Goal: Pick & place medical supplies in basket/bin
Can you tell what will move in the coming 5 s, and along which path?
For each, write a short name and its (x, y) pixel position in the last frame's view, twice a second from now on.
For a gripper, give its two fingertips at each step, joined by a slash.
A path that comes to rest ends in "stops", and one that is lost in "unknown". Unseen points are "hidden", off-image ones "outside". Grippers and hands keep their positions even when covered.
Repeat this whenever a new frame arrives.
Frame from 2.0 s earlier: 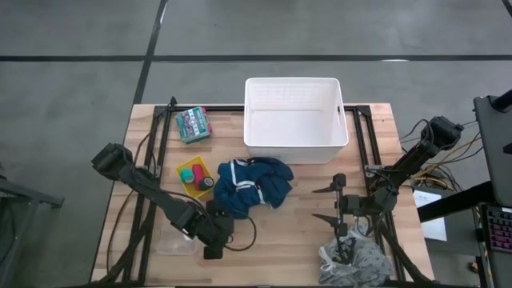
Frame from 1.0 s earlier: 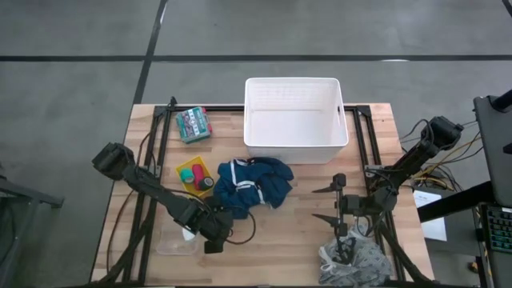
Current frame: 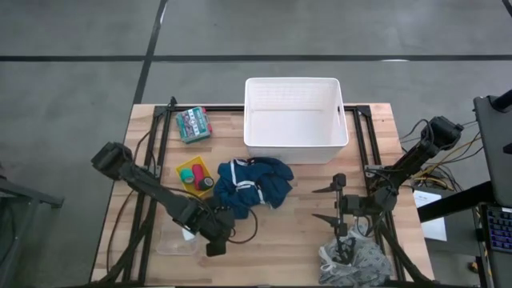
orange pill bottle with round white cap: hidden (214, 214) (188, 214) hidden hidden hidden hidden hidden hidden (175, 238) (175, 238)
robot's left gripper: (225, 222)/(226, 235) (208, 205)/(215, 217) (185, 212)/(195, 220) (163, 227)/(174, 233) (167, 231)/(178, 236) (170, 234)/(181, 240) (169, 235)/(183, 241) (169, 236)/(182, 241) (175, 229)/(188, 234) (193, 212)/(204, 222) (214, 195)/(222, 212)

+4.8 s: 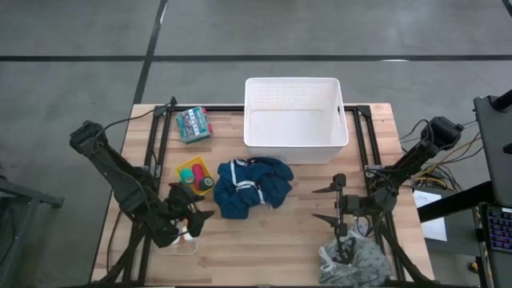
robot's left gripper: (205, 198)/(215, 212) (230, 192)/(238, 211) (243, 188)/(249, 208) (247, 193)/(250, 215) (245, 191)/(249, 216) (244, 195)/(247, 220) (257, 197)/(263, 221) (265, 201)/(270, 223) (268, 195)/(269, 214) (261, 187)/(264, 205) (256, 177)/(259, 195)

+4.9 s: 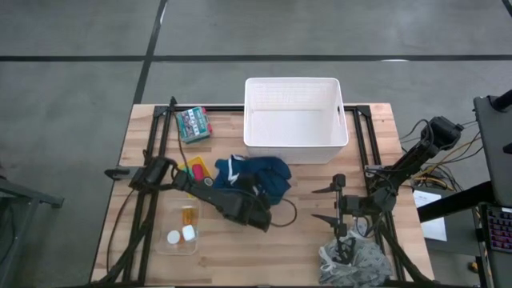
blue garment with white straps: (251, 182) (250, 178) (250, 178) (250, 178) (255, 182) (261, 187) (265, 182) (267, 164) (269, 145) (263, 110) (253, 63)
robot's left gripper: (256, 180)/(259, 198) (255, 168)/(259, 186) (255, 168)/(259, 184) (256, 172)/(257, 178) (257, 174)/(257, 177) (261, 177)/(261, 179) (264, 183)/(265, 186) (265, 174)/(266, 178) (261, 146)/(262, 150) (238, 69)/(241, 73) (220, 16)/(224, 19)

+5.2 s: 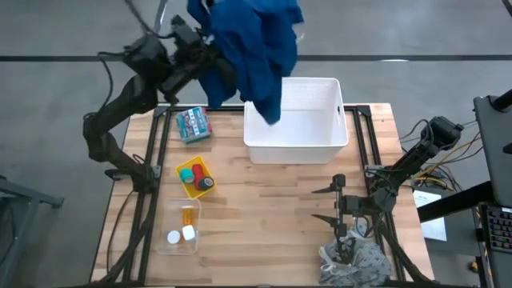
blue garment with white straps: (249, 44) (277, 73) (285, 95) (288, 116) (286, 120) (284, 123) stops
robot's left gripper: (229, 21)/(232, 24) (266, 47)/(268, 50) (290, 84)/(292, 87) (289, 103)/(290, 105) (282, 114)/(283, 117) (278, 120)/(279, 123) (279, 119)/(282, 128) (278, 116)/(283, 130) (279, 107)/(284, 123) (277, 104)/(282, 121) (274, 134)/(276, 154)

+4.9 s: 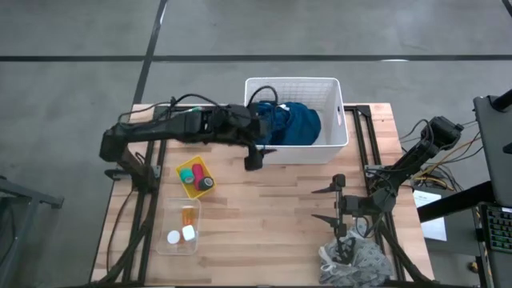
robot's left gripper: (274, 129)/(276, 148) (258, 153)/(259, 174) (232, 166)/(229, 186) (212, 167)/(207, 186) (202, 167)/(198, 187) (199, 170)/(196, 188) (203, 169)/(202, 187) stops

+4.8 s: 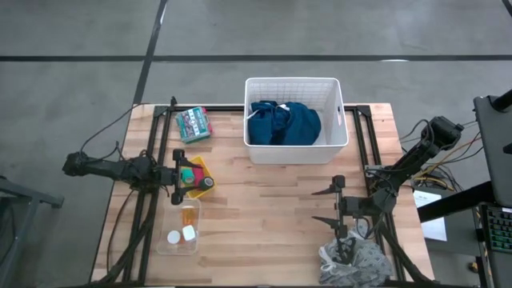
robot's right gripper: (312, 216)/(311, 195) (307, 220)/(306, 198) (325, 246)/(320, 223) (350, 276)/(341, 251) (363, 277)/(352, 255) (359, 268)/(350, 247) (355, 266)/(346, 247) (351, 265)/(342, 246) (350, 265)/(341, 247) (347, 262)/(342, 252) (344, 261)/(342, 257)

